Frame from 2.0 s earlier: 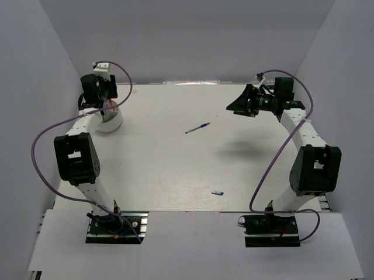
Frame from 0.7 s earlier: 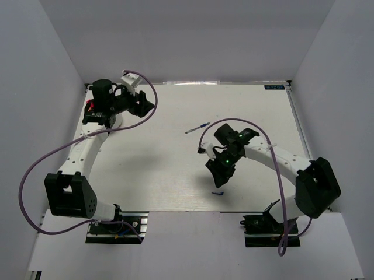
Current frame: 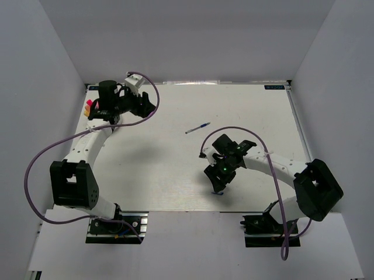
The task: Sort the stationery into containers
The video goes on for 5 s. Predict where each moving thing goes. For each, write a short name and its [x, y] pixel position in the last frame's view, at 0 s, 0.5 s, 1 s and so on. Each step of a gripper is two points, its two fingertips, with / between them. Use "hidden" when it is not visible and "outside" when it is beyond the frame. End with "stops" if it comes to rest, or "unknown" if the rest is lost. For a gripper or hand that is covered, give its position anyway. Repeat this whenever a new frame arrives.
blue pen cap: [217, 193] [217, 193] hidden [209, 179] [193, 153] [187, 150] [186, 153] [186, 154] [187, 153] [188, 150] [188, 135]
robot's left gripper: [146, 101]/[156, 107] [147, 101]/[156, 107] [148, 100]/[157, 105] [156, 112]/[161, 114] [163, 125]/[164, 128] [171, 140]/[170, 145] [179, 146]/[178, 152] [184, 147]/[182, 153] [185, 150]/[184, 153] [186, 147]/[186, 147] [187, 128]/[187, 128]
robot's right gripper: [215, 191]/[221, 185] [217, 195]/[220, 190] [218, 195]/[220, 193] [213, 184]/[213, 184] [191, 145]/[192, 145] [189, 151]/[189, 151] [188, 154]/[188, 153] [187, 156]/[187, 155] [187, 156]/[187, 155] [189, 158]/[188, 151] [200, 143]/[201, 137]

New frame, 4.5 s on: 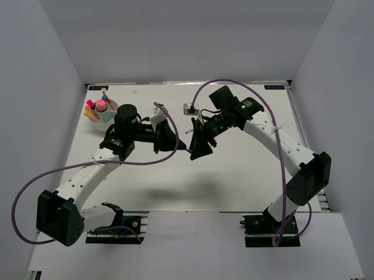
blue pen cap: [188, 150] [188, 134] [188, 128] [190, 126] [191, 126] [191, 126] [191, 126] [192, 127] [203, 131] [227, 134] [234, 133]
robot's left gripper: [186, 146]/[186, 146] [186, 127]/[186, 127] [184, 125]/[184, 125] [186, 122]/[186, 122] [188, 122]/[188, 122] [188, 122]/[188, 122] [188, 123]/[188, 123] [188, 123]/[188, 123] [174, 100]/[182, 100] [187, 123]/[191, 127] [188, 125]/[191, 131]
robot's right gripper: [190, 158]/[189, 151] [202, 142]/[203, 135] [196, 131]/[199, 121] [191, 134]/[193, 123] [189, 132]/[190, 126] [188, 131]/[189, 125] [189, 131]/[190, 127] [189, 130]/[190, 129] [206, 138]/[207, 138] [230, 142]/[231, 142] [231, 138]/[232, 138]

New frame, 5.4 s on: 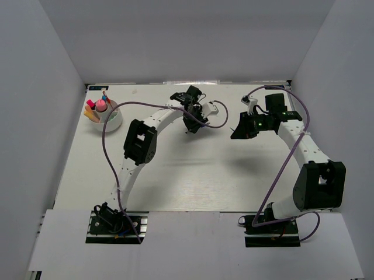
blue ballpoint pen: [198, 128] [187, 141] [169, 152] [170, 138] [176, 138] [182, 137] [183, 137] stops
blue pen cap: [234, 130] [235, 130] [227, 136] [212, 145] [206, 150] [206, 143] [208, 137] [208, 137] [207, 140] stops
robot's left gripper: [193, 127]/[195, 132] [187, 137]/[187, 138] [163, 151]/[163, 151] [163, 135]/[163, 135] [172, 136]/[172, 136] [174, 134]/[174, 134] [179, 131]/[179, 132] stops
robot's right gripper: [232, 137]/[232, 136] [233, 136]/[233, 136] [224, 144]/[225, 144] [211, 152]/[211, 152] [206, 158]/[206, 157] [208, 146]/[208, 145] [207, 144]/[208, 143] [208, 143]/[208, 143] [206, 147]/[206, 146] stops

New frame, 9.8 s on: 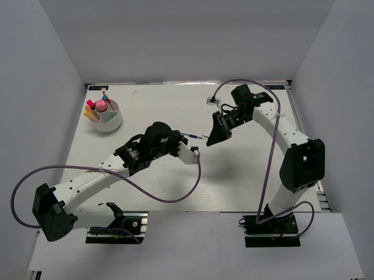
blue ballpoint pen: [186, 135] [187, 135] [188, 135] [188, 138] [186, 139] [184, 134] [182, 132] stops
blue pen cap: [207, 137] [206, 137] [204, 138] [202, 140] [201, 142] [199, 140] [197, 138] stops
robot's right gripper: [206, 144]/[206, 144] [205, 145]/[205, 144] [203, 145]/[203, 144] [202, 147]/[202, 146] [200, 149]/[200, 148] [197, 144]/[197, 144] [195, 143]/[195, 143] stops

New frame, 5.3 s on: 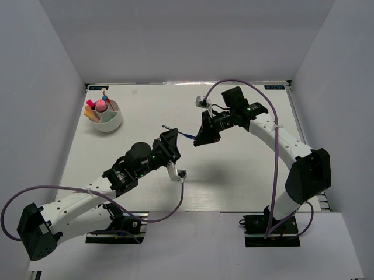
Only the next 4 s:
blue ballpoint pen: [179, 132] [181, 131] [186, 128] [196, 114] [205, 102] [202, 100] [196, 99] [194, 98] [192, 99]
blue pen cap: [194, 138] [196, 137] [200, 134] [208, 122] [216, 112] [213, 110] [207, 109] [205, 108] [203, 108]
robot's left gripper: [178, 129]/[175, 134] [173, 126]/[169, 133] [161, 119]/[160, 129] [140, 103]/[155, 115] [166, 96]/[173, 92] [175, 81]/[176, 75] [178, 79]/[178, 74] [179, 81]/[180, 77] [182, 83]/[183, 79]
robot's right gripper: [194, 144]/[194, 143] [195, 142]/[195, 142] [199, 140]/[199, 140] [210, 124]/[210, 123] [215, 116]/[216, 116] [211, 116]/[212, 116] [205, 116]/[205, 115] [202, 115]/[203, 114] [201, 114]/[201, 114]

